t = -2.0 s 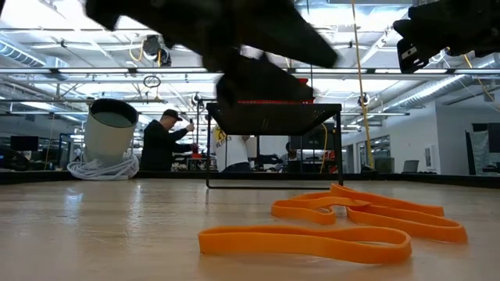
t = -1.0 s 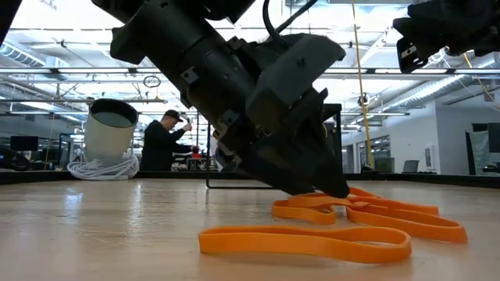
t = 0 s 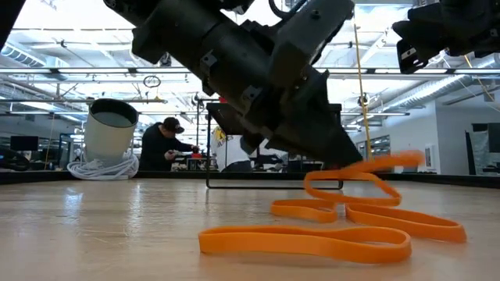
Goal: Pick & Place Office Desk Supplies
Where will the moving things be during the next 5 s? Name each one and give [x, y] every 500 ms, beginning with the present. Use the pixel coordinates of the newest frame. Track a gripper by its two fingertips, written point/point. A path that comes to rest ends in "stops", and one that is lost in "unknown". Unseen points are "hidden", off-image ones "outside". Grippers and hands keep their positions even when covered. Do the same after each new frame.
orange rubber band: [375, 164] [362, 154] [314, 167] [312, 180] [322, 193] [323, 196] [320, 195] [313, 176] [308, 113] [291, 99] [274, 86]
orange rubber band: [352, 188] [337, 174] [299, 194] [291, 199] stops
orange rubber band: [304, 210] [302, 210] [293, 211] stops
robot's left gripper: [356, 158]/[357, 158] [340, 141]/[340, 141] [273, 186]/[275, 185] [296, 163]/[311, 156] [291, 171]/[311, 163] [287, 179]/[306, 174] [292, 185]/[302, 184] [298, 182]/[299, 182] [308, 66]/[309, 65] outside [253, 50]/[254, 49]
robot's right gripper: [402, 36]/[391, 44] [393, 46]/[384, 53] stops

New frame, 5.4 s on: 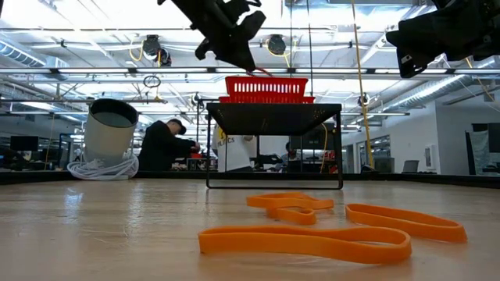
orange rubber band: [290, 201] [290, 201] [290, 201] [289, 201] [286, 201] [282, 201] [276, 200] [275, 187] [282, 93] [295, 2] hidden
orange rubber band: [291, 212] [291, 212] [291, 212] [290, 211] [284, 211] [279, 211] stops
robot's left gripper: [251, 69]/[254, 69] [247, 71]/[260, 66] [270, 30]/[279, 5] [273, 118]/[279, 99] [254, 194]/[269, 194] [243, 196]/[254, 202] [249, 199]/[249, 199] [254, 171]/[254, 171] [266, 78]/[266, 78] outside outside

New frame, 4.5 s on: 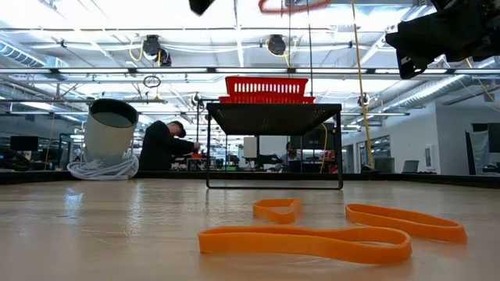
orange rubber band: [295, 2] hidden [310, 2] [274, 3] [245, 11] [219, 29] [224, 49] [256, 72] [260, 76] hidden hidden
robot's left gripper: outside outside outside outside [236, 9]/[236, 9] [189, 27]/[189, 27] [220, 33]/[220, 32] [248, 65]/[249, 65] [250, 71]/[251, 70] [249, 71]/[254, 68] [252, 55]/[264, 44]

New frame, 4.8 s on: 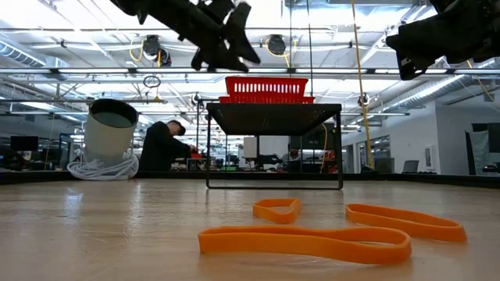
orange rubber band: [277, 211] [277, 211] [277, 211] [277, 211] [277, 211] [280, 210] [279, 173] [270, 82] [263, 9] [226, 8] [238, 18]
robot's left gripper: [248, 69]/[259, 62] [260, 19]/outside [263, 33]/[267, 1] [276, 138]/[284, 123] [269, 197]/[275, 202] [265, 213]/[266, 218] [271, 197]/[271, 197] [282, 83]/[282, 83] outside [238, 10]/[238, 9] [242, 9]/[243, 8]

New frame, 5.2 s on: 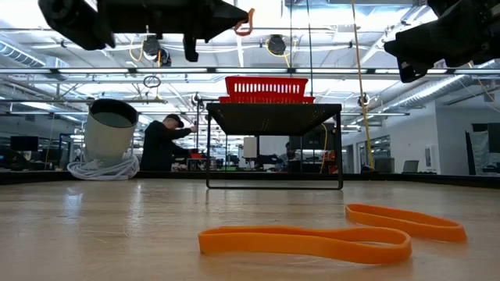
orange rubber band: [245, 23] [246, 48] [246, 63] [246, 65] hidden hidden hidden hidden hidden hidden hidden
orange rubber band: [405, 223] [405, 223] [405, 223] [405, 223] [405, 223] [405, 223] [405, 223] [405, 223] [398, 223] [393, 209] [365, 129]
robot's left gripper: [246, 14]/[246, 14] [246, 34]/[246, 33] [244, 52]/[245, 51] [242, 54]/[244, 52] [240, 65]/[247, 56] [239, 66]/[249, 54] [239, 66]/[249, 54] [239, 66]/[249, 54] [239, 66]/[249, 54] [244, 61]/[251, 43] [234, 16]/outside
robot's right gripper: [391, 57]/[382, 63] [391, 57]/[382, 63] [391, 57]/[382, 63] [391, 57]/[382, 63] [391, 57]/[382, 63] [391, 48]/[382, 56] [383, 103]/[371, 109] [357, 195]/[329, 191] [358, 266]/[338, 253] [348, 254]/[348, 254] [324, 145]/[324, 145]

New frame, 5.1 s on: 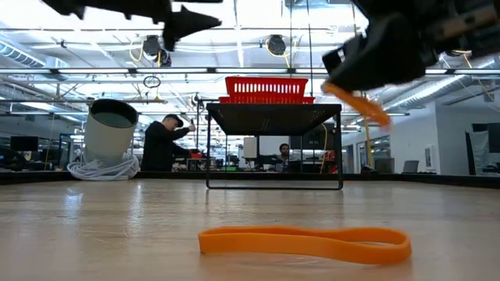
orange rubber band: [357, 104] [312, 23] [280, 41] [279, 54] [280, 58] hidden hidden hidden hidden hidden hidden
robot's left gripper: [224, 20]/outside [203, 29]/[204, 7] [203, 28]/[205, 6] [203, 28]/[204, 6] [203, 28]/[204, 6] [203, 28]/[204, 7] [205, 22]/outside [207, 22]/outside [209, 14]/outside outside [294, 59]/[299, 21]
robot's right gripper: [320, 120]/[320, 120] [289, 36]/[289, 36] [271, 49]/[271, 49] [274, 64]/[274, 64] [276, 67]/[276, 68] [276, 64]/[277, 69] outside [386, 10]/[377, 18] [399, 37]/[389, 44] [395, 63]/[387, 69] [396, 64]/[387, 70]

